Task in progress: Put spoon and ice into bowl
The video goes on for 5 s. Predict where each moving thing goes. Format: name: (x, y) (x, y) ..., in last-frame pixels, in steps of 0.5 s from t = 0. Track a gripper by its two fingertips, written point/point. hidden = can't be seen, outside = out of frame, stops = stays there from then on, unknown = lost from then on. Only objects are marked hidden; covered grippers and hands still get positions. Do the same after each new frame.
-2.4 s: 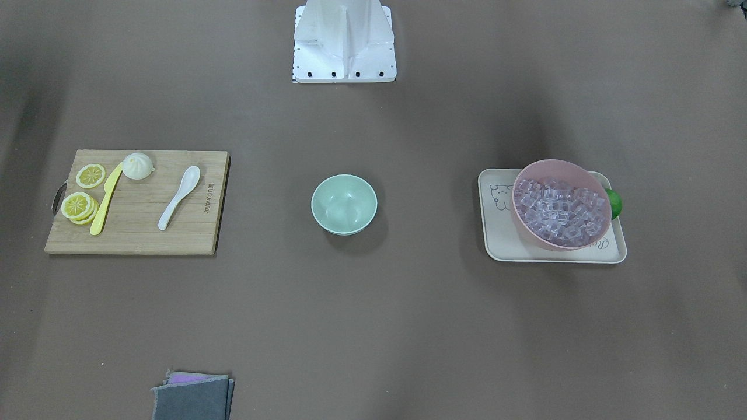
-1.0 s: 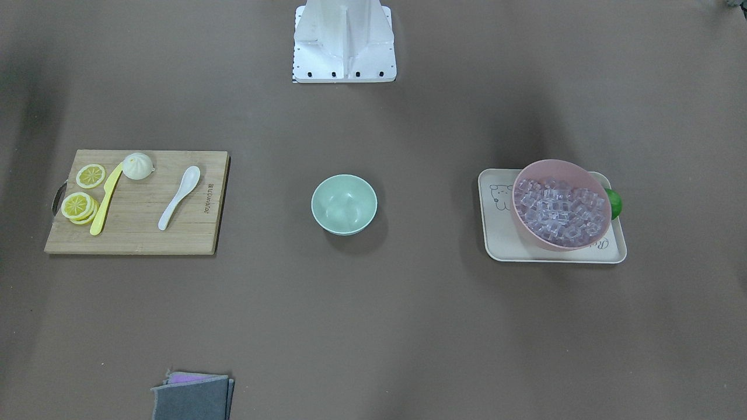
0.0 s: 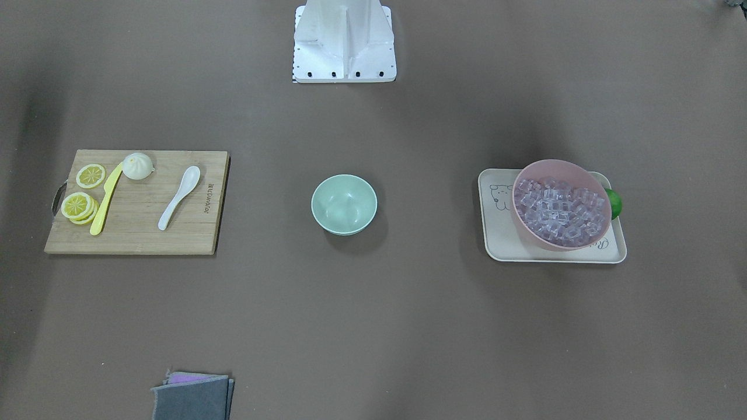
robot's left gripper: outside outside outside outside (734, 227)/(686, 207) (650, 219)/(606, 199) (604, 201)/(563, 184) (587, 196)/(547, 184) (581, 196)/(541, 186) (572, 193)/(536, 183) (574, 194)/(538, 184)
robot's right gripper: outside outside outside outside (32, 206)/outside (106, 195)/(59, 205) (141, 186)/(92, 190) (160, 185)/(111, 188) stops

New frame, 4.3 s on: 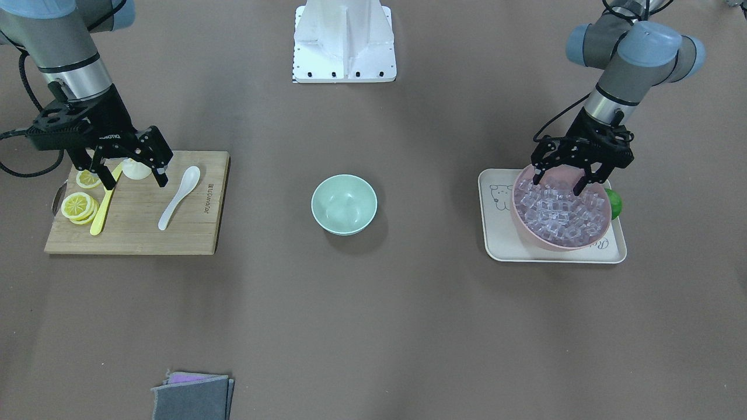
clear ice cube: (551, 194) (551, 194) (551, 194) (551, 194) (551, 194) (551, 194) (552, 189) (534, 186) (479, 193) (428, 199) (392, 199)
clear ice cube: (561, 196) (561, 196) (561, 196) (561, 196) (561, 196) (561, 196) (562, 192) (543, 188) (490, 196) (440, 202) (410, 204)
robot's left gripper: (573, 194)/(536, 184) (573, 193)/(537, 184) (574, 194)/(539, 185) (574, 195)/(539, 185) (572, 197)/(539, 188) (563, 197)/(543, 192) (565, 195)/(546, 190) (558, 184)/(539, 177) (505, 198)/(486, 190) (436, 201)/(416, 195) (384, 190)/(365, 184)
robot's right gripper: (164, 185)/(115, 188) (164, 185)/(116, 188) (165, 185)/(117, 188) (166, 185)/(118, 188) (167, 185)/(119, 189) (168, 186)/(119, 189) (169, 185)/(121, 188) (173, 184)/(126, 187) (185, 183)/(139, 186) (170, 191)/(123, 191) (162, 202)/(115, 200)

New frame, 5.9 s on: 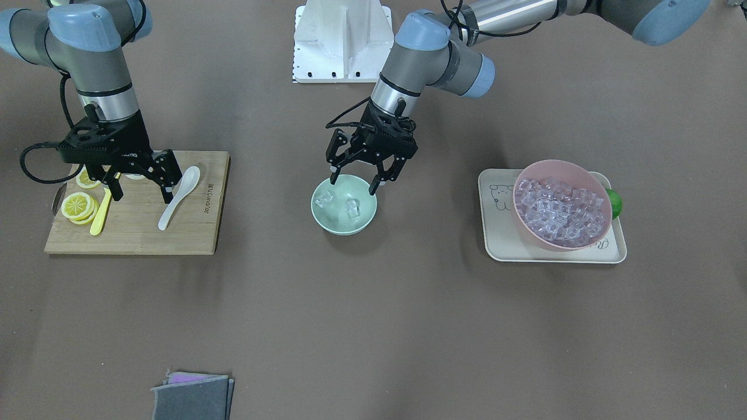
white ceramic spoon: (180, 196) (180, 196) (180, 196) (179, 196) (178, 197) (178, 197) (203, 197) (241, 202) (285, 209) (324, 215) (331, 211)
clear ice cube: (324, 199) (334, 200) (343, 201) stops
robot's left gripper: (367, 194)/(337, 186) (403, 186)/(361, 170) (520, 217)/(473, 200) (567, 226)/(518, 207) (569, 226)/(520, 208) (568, 226)/(519, 208) (568, 228)/(519, 209) (568, 229)/(519, 211) (569, 229)/(521, 212) (571, 232)/(523, 216) (572, 233)/(524, 218)
robot's right gripper: (168, 202)/(122, 200) (171, 204)/(127, 199) (173, 213)/(133, 207) (179, 215)/(151, 210) (181, 212)/(156, 208) (179, 211)/(166, 209) (197, 209)/(190, 208) (247, 208)/(240, 206) (306, 220)/(299, 218) (324, 232)/(317, 229) (330, 228)/(323, 226)

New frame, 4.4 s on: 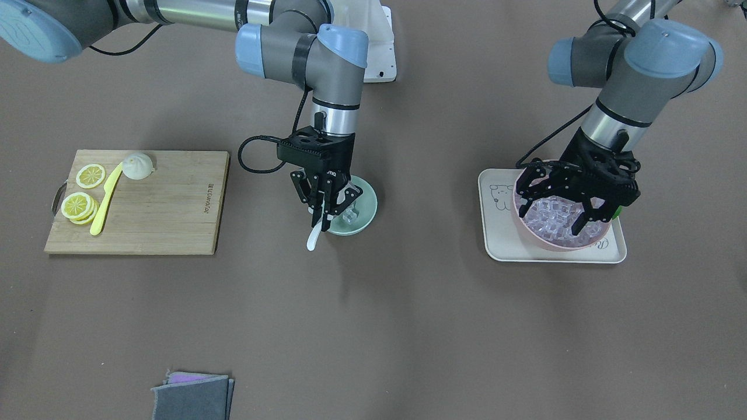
white ceramic spoon: (323, 216) (330, 212) (340, 213) (345, 216) stops
robot's left gripper: (571, 232)/(523, 215) (572, 233)/(524, 217) (572, 234)/(524, 218) (590, 231)/(542, 215) (742, 220)/(682, 203) outside outside outside outside outside outside
robot's right gripper: (324, 230)/(317, 228) (328, 230)/(321, 228) (345, 219)/(324, 213) (342, 207)/(298, 199) (246, 208)/(192, 210) (96, 212)/(33, 223) outside outside outside outside outside

